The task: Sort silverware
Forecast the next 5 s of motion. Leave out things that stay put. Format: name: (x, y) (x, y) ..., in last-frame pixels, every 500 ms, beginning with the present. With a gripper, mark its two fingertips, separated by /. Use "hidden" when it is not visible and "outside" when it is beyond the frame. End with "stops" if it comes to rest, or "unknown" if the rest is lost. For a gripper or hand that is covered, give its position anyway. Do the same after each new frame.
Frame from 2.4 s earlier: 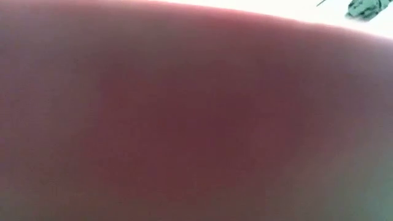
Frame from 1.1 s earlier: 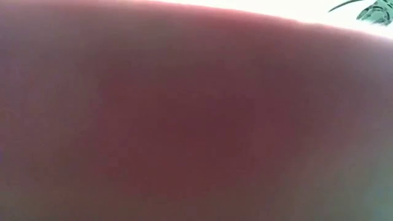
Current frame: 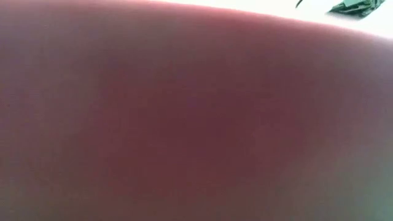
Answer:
black robot gripper: (310, 25)/(325, 29) (329, 30)/(346, 34) (335, 32)/(354, 36) (310, 25)/(326, 29) (315, 26)/(331, 31) (328, 30)/(346, 35) (333, 32)/(352, 36) (322, 29)/(340, 33) (320, 28)/(337, 33) (333, 32)/(351, 36) (333, 32)/(352, 36)

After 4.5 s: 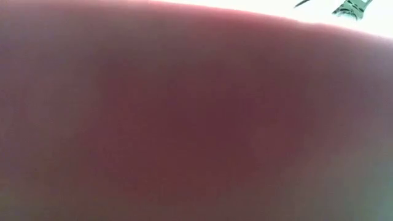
black robot gripper: (333, 32)/(351, 36) (333, 32)/(352, 36) (308, 25)/(324, 29) (296, 33)/(319, 40) (300, 42)/(328, 52) (306, 44)/(334, 56) stops

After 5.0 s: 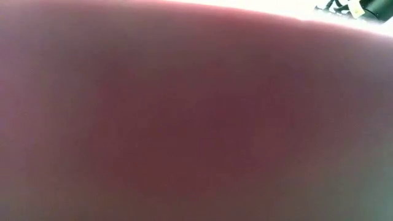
black robot gripper: (309, 45)/(336, 57) (308, 44)/(336, 57) (308, 44)/(335, 56) (308, 44)/(335, 56) (308, 44)/(335, 56) (308, 44)/(336, 56) (322, 43)/(350, 53) (335, 36)/(360, 44) (334, 23)/(356, 27) (330, 10)/(348, 10) outside

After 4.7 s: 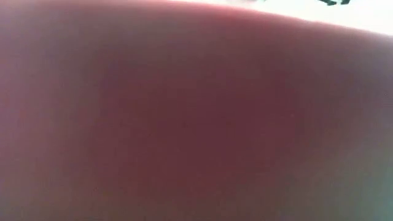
black robot gripper: (329, 4)/(345, 2) outside outside outside (278, 2)/(308, 5) (282, 10)/(308, 13) (288, 20)/(307, 24) (293, 22)/(312, 27) (310, 27)/(328, 33) (313, 36)/(332, 43) (313, 40)/(329, 46)

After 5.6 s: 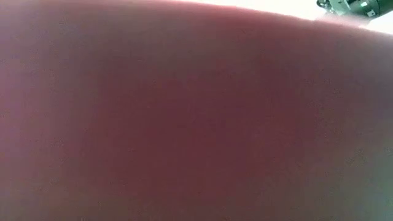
black robot gripper: (313, 40)/(329, 46) (313, 40)/(329, 46) (312, 40)/(327, 46) (307, 40)/(322, 46) (301, 42)/(316, 48) (301, 43)/(316, 49) (298, 42)/(313, 48) (298, 42)/(313, 48) (299, 42)/(315, 48) (300, 42)/(315, 48) (305, 42)/(320, 48)

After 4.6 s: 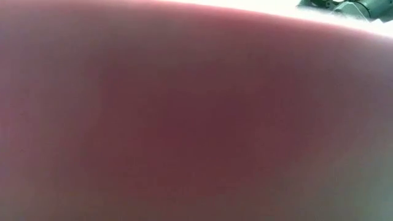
black robot gripper: (300, 42)/(315, 48) (306, 42)/(321, 48) (309, 39)/(325, 45) (313, 36)/(329, 42) (313, 32)/(329, 38) (304, 29)/(319, 36) (301, 29)/(316, 35) (305, 27)/(320, 33) (300, 24)/(319, 31) (289, 21)/(313, 29) (290, 20)/(312, 27)

